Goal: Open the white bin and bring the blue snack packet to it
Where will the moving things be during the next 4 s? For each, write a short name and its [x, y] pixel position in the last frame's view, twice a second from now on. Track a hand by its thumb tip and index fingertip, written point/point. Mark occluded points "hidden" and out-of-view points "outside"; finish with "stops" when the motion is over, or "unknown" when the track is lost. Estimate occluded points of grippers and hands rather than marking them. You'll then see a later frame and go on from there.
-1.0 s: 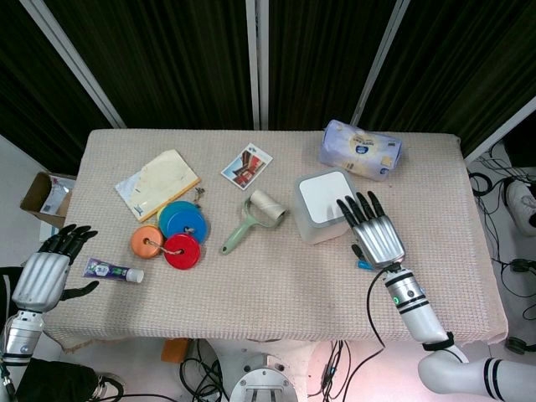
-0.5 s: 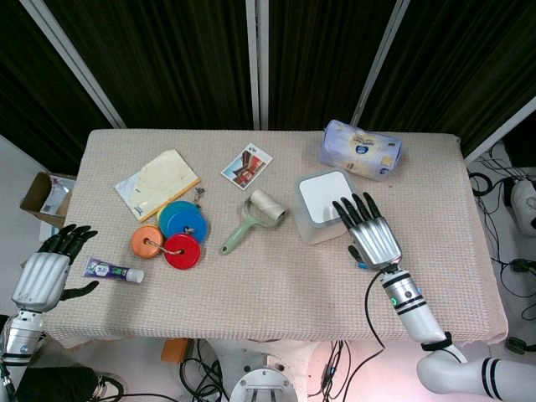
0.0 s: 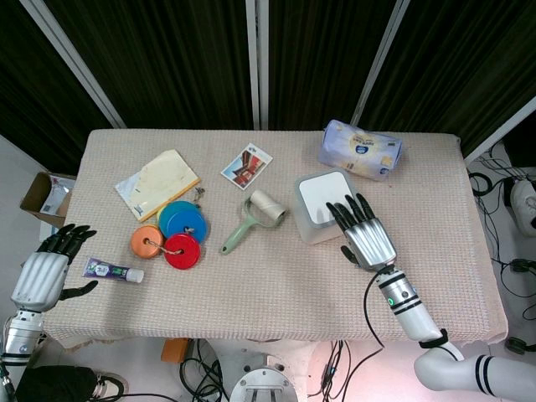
white bin lid: [327, 197] [324, 179] [323, 172] stops
blue snack packet: [371, 252] [371, 252] [371, 252] [371, 252] [371, 253] [373, 252] [383, 239] [373, 211] [343, 197]
right robot hand: [342, 247]/[327, 203] [352, 242]/[342, 197] [372, 259]/[363, 214] [377, 271]/[367, 228] [371, 269]/[362, 234] [372, 263]/[367, 240] [381, 248]/[379, 229] [371, 219]/[371, 200] [340, 204]/[340, 185]

